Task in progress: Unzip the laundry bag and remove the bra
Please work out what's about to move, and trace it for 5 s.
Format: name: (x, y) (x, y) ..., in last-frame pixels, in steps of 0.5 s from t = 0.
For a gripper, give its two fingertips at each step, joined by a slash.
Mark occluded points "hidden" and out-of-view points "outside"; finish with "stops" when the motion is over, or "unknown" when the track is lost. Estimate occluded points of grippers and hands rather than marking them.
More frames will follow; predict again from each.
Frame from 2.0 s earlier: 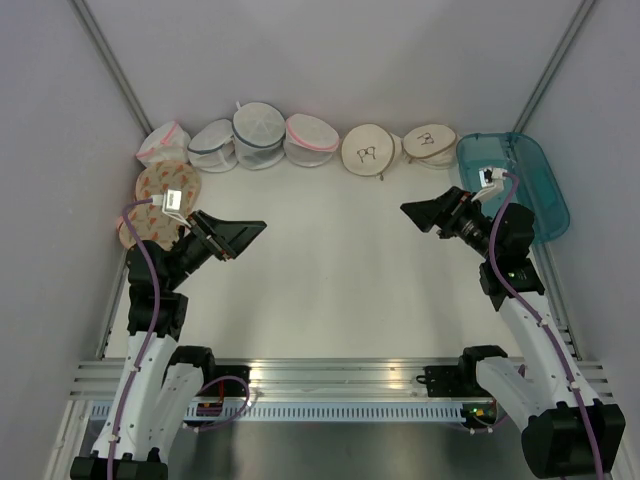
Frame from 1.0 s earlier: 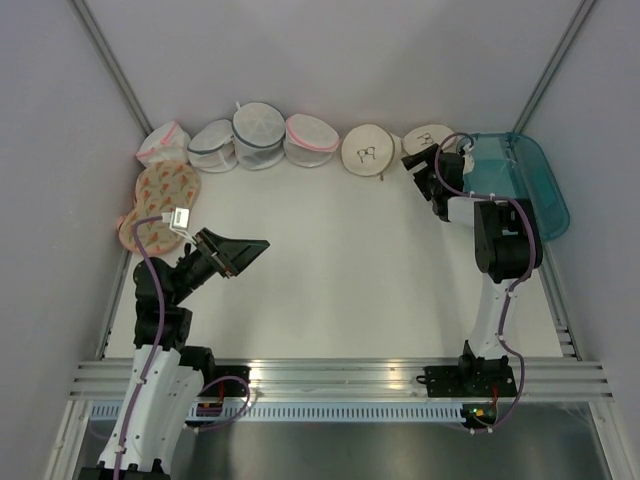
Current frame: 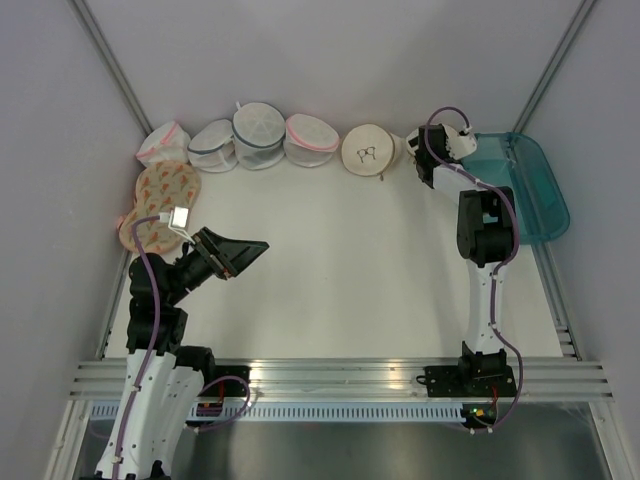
cream round mesh laundry bag: (432, 145) (432, 145) (433, 143) (436, 135) (422, 108) (380, 141) (328, 214) (323, 250) (316, 259) (311, 264) (309, 264)
robot's left gripper: (256, 244)/(266, 241) (256, 244)/(266, 242) (255, 246)/(266, 243) (255, 246)/(266, 244) (254, 247)/(265, 245) (255, 249)/(266, 248) (263, 268)/(273, 263) (271, 278)/(280, 269) (286, 291)/(301, 276) (288, 290)/(305, 274) (297, 278)/(297, 278)
robot's right gripper: (421, 143)/(434, 166) (421, 145)/(433, 168) (432, 148)/(435, 152) (435, 131)/(435, 131) (426, 104)/(426, 104) (401, 135)/(401, 135) (328, 231)/(328, 231) (328, 274)/(328, 274) (315, 277)/(315, 277) (317, 275)/(317, 275) (313, 281)/(313, 281)

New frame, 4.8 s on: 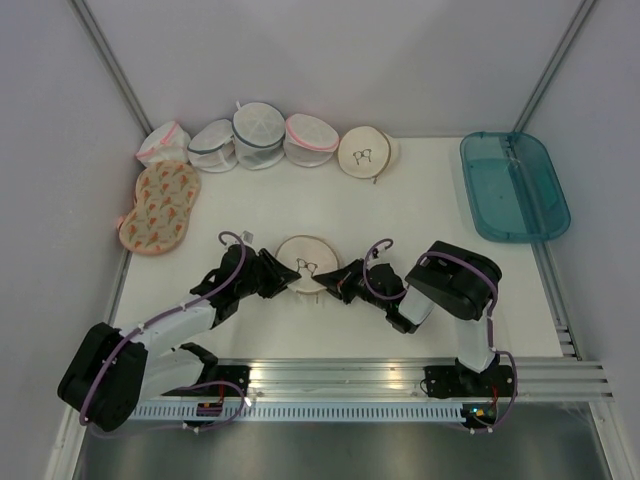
cream round mesh laundry bag: (309, 265) (309, 263) (310, 261) (311, 260) (310, 261) (311, 261) (319, 259) (336, 256) (345, 260) (341, 269) (339, 275)
robot's left gripper: (294, 280)/(299, 275) (297, 277)/(297, 277) (301, 268)/(301, 268) (302, 270)/(302, 270) (302, 270)/(302, 270) (303, 270)/(303, 270) (307, 267)/(307, 267) (321, 261)/(321, 261) (320, 255)/(329, 255) (286, 264)/(307, 256) (299, 287)/(317, 273)
robot's right gripper: (313, 279)/(313, 279) (312, 278)/(317, 284) (324, 287)/(338, 288) (329, 303)/(345, 302) (314, 294)/(329, 292) (325, 293)/(325, 293) (339, 290)/(339, 290) (361, 287)/(361, 287) (373, 292)/(373, 292) (351, 303)/(351, 303) (310, 315)/(310, 315)

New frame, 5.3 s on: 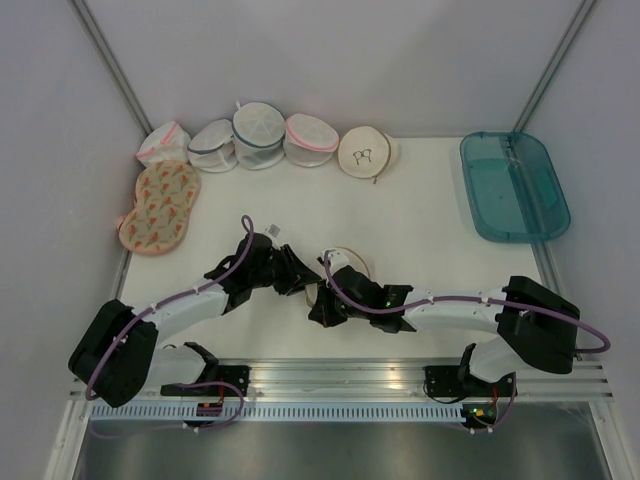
cream round mesh laundry bag: (339, 277) (333, 273) (336, 267) (346, 260) (332, 273) (330, 272) (338, 264) (351, 251) (344, 256) (338, 268) (341, 269)
robot's left gripper: (315, 283)/(321, 278) (313, 270)/(313, 270) (317, 260)/(317, 260) (308, 254)/(324, 251) (292, 271)/(313, 260) (315, 285)/(318, 284) (318, 268)/(318, 268) (326, 242)/(334, 242) (290, 252)/(316, 247) (313, 287)/(333, 274) (331, 272)/(331, 272)
robot's right gripper: (310, 316)/(310, 316) (320, 315)/(320, 315) (356, 302)/(356, 302) (363, 293)/(363, 293) (313, 309)/(313, 309) (309, 310)/(309, 310) (338, 304)/(338, 304) (364, 284)/(364, 284) (346, 295)/(346, 295) (315, 301)/(315, 301) (327, 303)/(327, 303)

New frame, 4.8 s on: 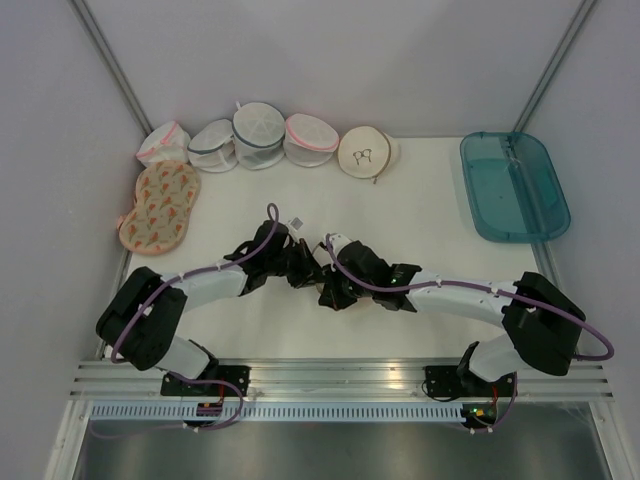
cream round mesh laundry bag: (342, 271) (339, 263) (347, 256) (351, 251) (355, 253) (357, 255) (357, 256) (362, 256) (373, 253) (379, 257) (381, 256)
robot's left gripper: (331, 278)/(331, 278) (329, 266)/(329, 266) (335, 259)/(335, 259) (331, 261)/(342, 261) (277, 243)/(303, 235) (271, 259)/(296, 247) (270, 265)/(294, 252) (270, 265)/(293, 252) (271, 266)/(295, 253) (304, 248)/(326, 237) (354, 218)/(381, 218)
robot's right gripper: (320, 302)/(320, 302) (352, 301)/(352, 301) (377, 280)/(377, 280) (387, 262)/(387, 262) (385, 265)/(404, 260) (331, 247)/(356, 240) (317, 236)/(334, 233) (334, 236)/(336, 236) (350, 234)/(350, 234) (392, 238)/(392, 238) (413, 257)/(413, 257)

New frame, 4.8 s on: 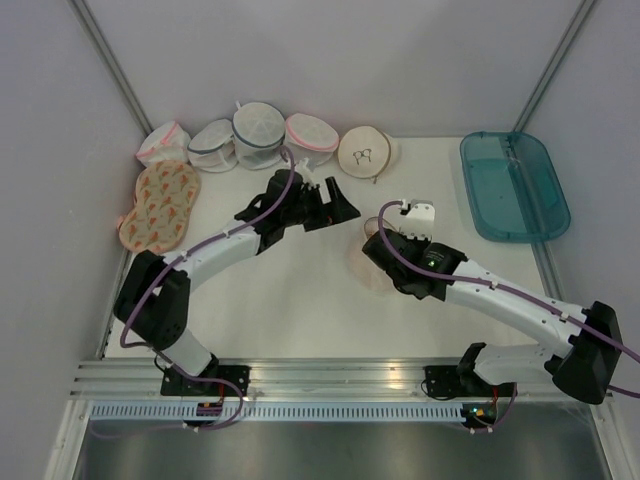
cream round mesh laundry bag: (379, 256) (383, 257) (374, 259) (355, 265) (349, 268) (348, 269) (348, 268) (350, 267) (348, 268) (349, 266) (348, 261)
pale pink bra: hidden (377, 252) (355, 255) (329, 262) (323, 267) (322, 270) (322, 269) (324, 268) stops
robot's left gripper: (335, 221)/(359, 214) (357, 235)/(379, 239) (331, 252)/(331, 252) (304, 253)/(304, 253) (293, 278)/(293, 278) (292, 278)/(292, 278) (292, 276)/(292, 276) (292, 275)/(292, 275) (293, 276)/(293, 276) (296, 273)/(296, 273) (298, 273)/(298, 273)
robot's right gripper: (408, 255)/(408, 255) (414, 259)/(414, 259) (430, 267)/(446, 272) (379, 257)/(402, 260) (320, 259)/(337, 258) (312, 264)/(327, 261) (319, 259)/(337, 254) (328, 255)/(328, 255) (328, 241)/(328, 241) (321, 263)/(329, 260) (310, 259)/(321, 256)

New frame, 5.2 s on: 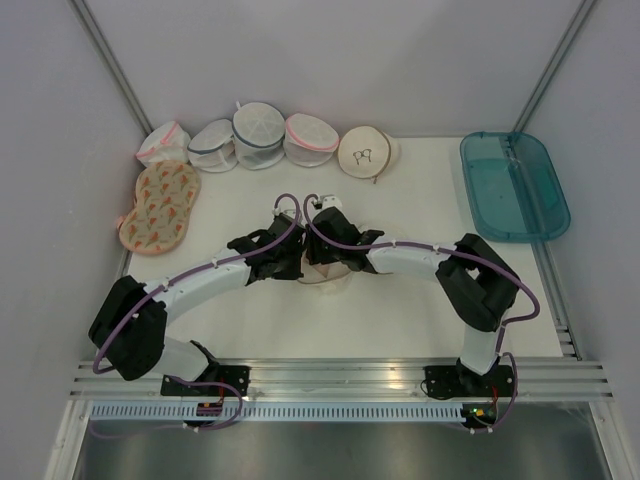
cream round mesh laundry bag: (348, 259) (349, 259) (349, 266) (350, 271) (350, 271) (354, 272) (353, 282) (354, 278) stops
pale pink bra: (324, 263) (326, 264) (326, 271) (325, 276) (325, 276) (330, 262) (343, 249) (394, 189) (490, 159) (526, 177) (512, 183)
robot's right gripper: (308, 254)/(322, 251) (309, 241)/(324, 238) (315, 261)/(333, 256) (312, 278)/(330, 272) (317, 279)/(317, 279) (336, 256)/(336, 256) (358, 243)/(358, 243) (396, 194)/(396, 194) (493, 148)/(493, 148) (539, 165)/(539, 165) (509, 160)/(521, 174)

